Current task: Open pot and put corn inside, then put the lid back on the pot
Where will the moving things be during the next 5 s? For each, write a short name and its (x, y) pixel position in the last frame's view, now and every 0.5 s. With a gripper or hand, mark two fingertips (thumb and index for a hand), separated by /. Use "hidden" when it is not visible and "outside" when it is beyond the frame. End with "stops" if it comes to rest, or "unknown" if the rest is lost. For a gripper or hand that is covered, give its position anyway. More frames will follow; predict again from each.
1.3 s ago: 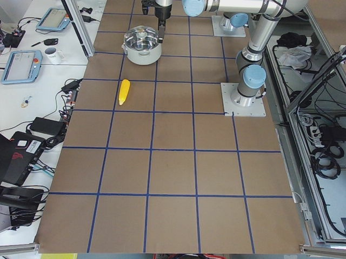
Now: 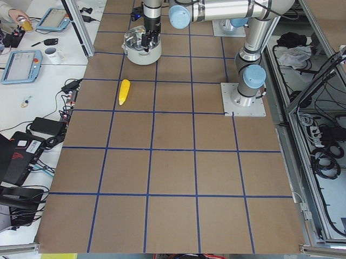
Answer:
yellow corn cob: (124, 91) (124, 91) (124, 91) (124, 91) (124, 91) (124, 91) (124, 91) (124, 91) (123, 92) (122, 92) (123, 75)
human hand: (22, 23)/(30, 21) (20, 23)/(26, 22) (18, 24)/(21, 23) (16, 24)/(18, 23) stops
robot's left gripper: (148, 51)/(155, 43) (135, 65)/(148, 59) (126, 73)/(140, 69) (122, 78)/(137, 76) (120, 82)/(135, 81) (116, 86)/(131, 86) (116, 88)/(130, 88) (117, 91)/(131, 90) (119, 93)/(130, 92) (119, 94)/(126, 94) (114, 80)/(121, 80)
robot's right gripper: outside outside outside outside outside (142, 21)/(145, 13) (139, 33)/(142, 26) (138, 35)/(141, 28) (138, 36)/(141, 30) (138, 34)/(140, 30) (140, 24)/(142, 20)

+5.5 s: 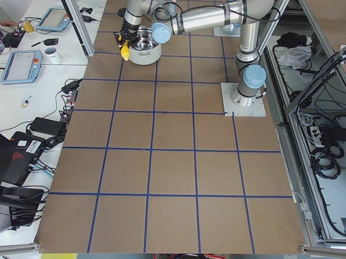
yellow corn cob: (125, 51) (137, 35) (143, 30) (143, 35) (143, 40) (140, 41) (139, 44) stops
robot's left gripper: (120, 52)/(126, 53) (134, 31)/(138, 30) (140, 29)/(144, 28) (139, 35)/(143, 35) (139, 40)/(143, 39) (138, 41)/(143, 40) (134, 35)/(147, 34) (138, 29)/(151, 27) (136, 37)/(149, 32) (140, 43)/(148, 35) (143, 45)/(148, 36)
robot's right gripper: outside outside outside outside outside outside outside outside outside (142, 20)/(142, 16) (138, 31)/(139, 28)

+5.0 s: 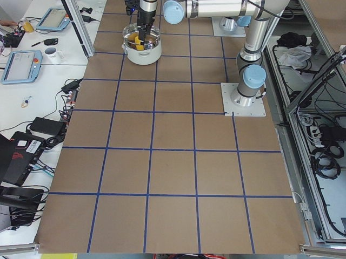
robot's left gripper: (143, 45)/(148, 36) (146, 45)/(150, 36) (150, 44)/(152, 35) stops
robot's right gripper: (138, 32)/(139, 28) (138, 34)/(139, 30) (139, 34)/(140, 30) (139, 35)/(140, 31) (139, 35)/(140, 31) (139, 35)/(140, 31) (139, 36)/(140, 31) (139, 36)/(140, 32) (139, 36)/(140, 32) (139, 36)/(140, 29) (143, 18)/(144, 10)

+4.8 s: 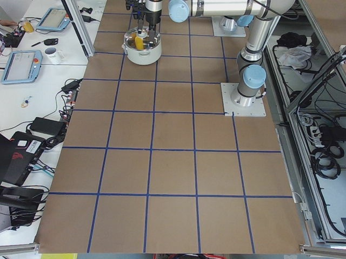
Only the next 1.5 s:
robot's right gripper: (139, 30)/(140, 22) (152, 2)/outside outside outside

